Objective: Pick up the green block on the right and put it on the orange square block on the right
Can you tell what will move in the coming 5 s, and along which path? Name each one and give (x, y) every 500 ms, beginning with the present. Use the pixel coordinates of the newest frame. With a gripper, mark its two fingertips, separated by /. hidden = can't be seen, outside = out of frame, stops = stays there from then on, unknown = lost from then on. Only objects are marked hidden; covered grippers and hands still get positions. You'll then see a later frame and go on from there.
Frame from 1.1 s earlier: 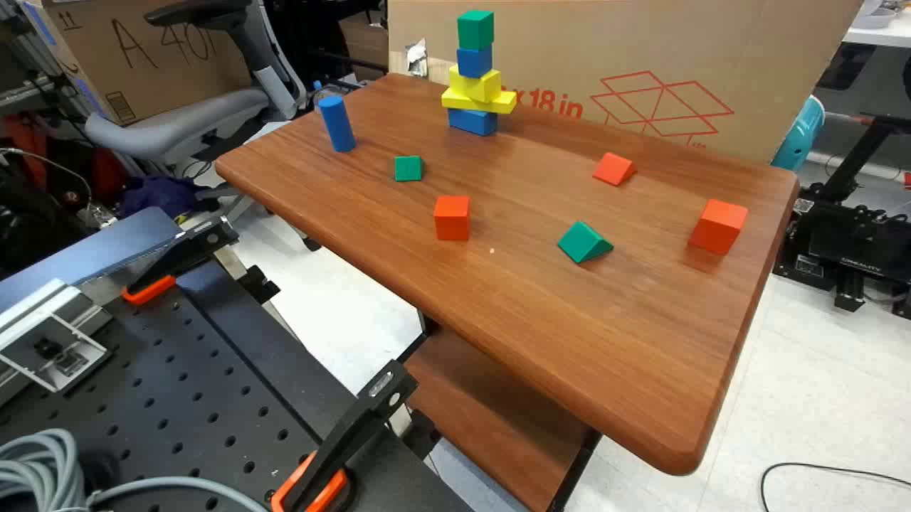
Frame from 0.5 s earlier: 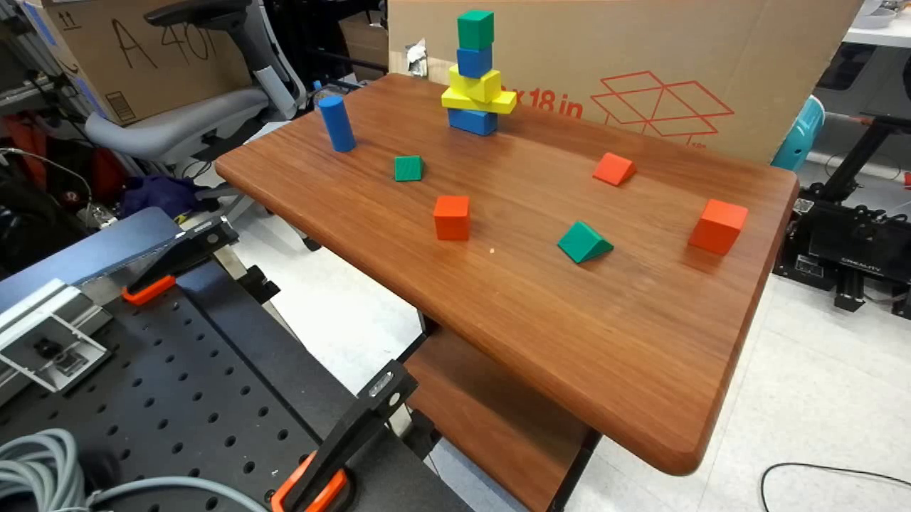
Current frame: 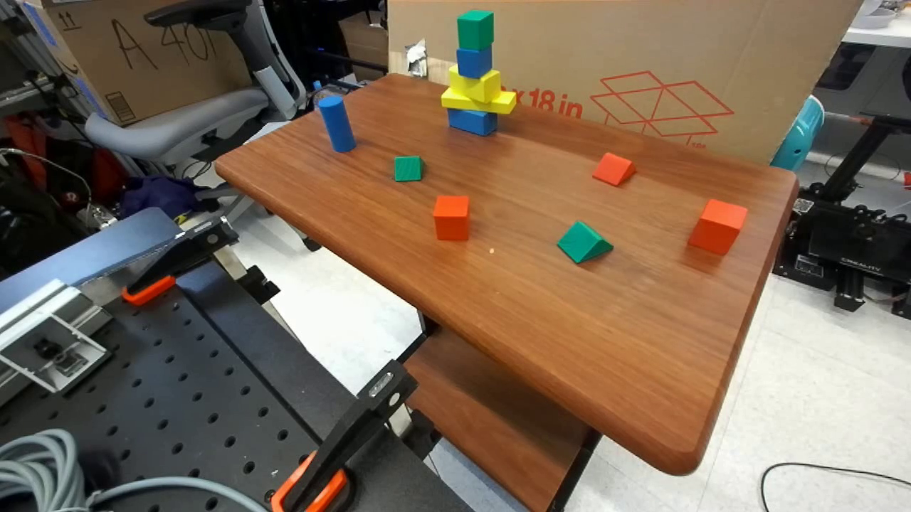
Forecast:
green triangular block: (585, 242) (585, 242) (585, 242) (585, 242) (585, 242) (585, 242) (585, 242) (586, 243) (593, 241) (610, 208) (667, 180)
gripper: outside outside (582, 13)/(466, 32) (589, 110)/(486, 109) (610, 184)/(516, 158) (614, 234)/(527, 195) (625, 261)/(540, 218) (608, 270)/(557, 242) (605, 260)/(573, 243) (624, 229)/(589, 214) (678, 192)/(633, 179)

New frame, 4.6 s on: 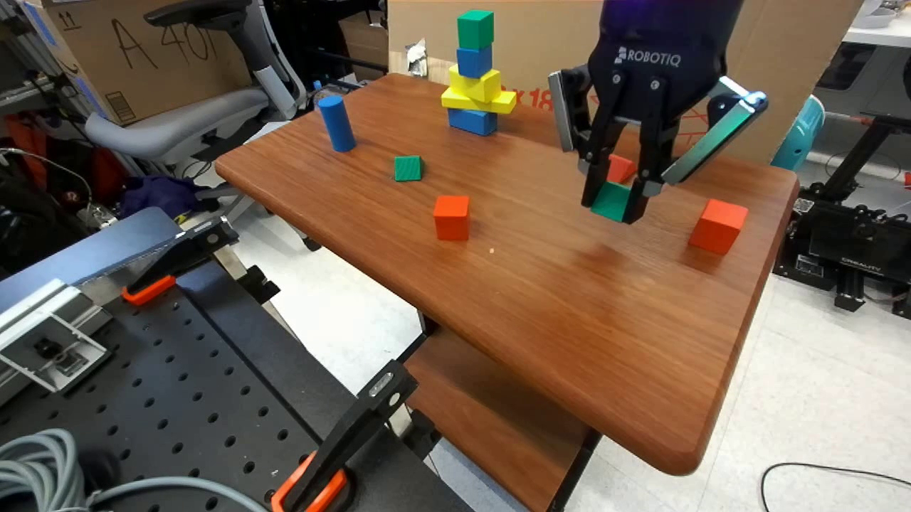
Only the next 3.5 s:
green triangular block: (613, 201) (680, 175) (747, 149) (769, 175) (723, 202) stops
gripper: (630, 220)/(593, 206) (695, 187)/(648, 174) (773, 171)/(716, 161) (799, 199)/(742, 188) (740, 220)/(693, 209) (734, 216)/(687, 205) (769, 212)/(661, 188) (766, 132)/(643, 119)

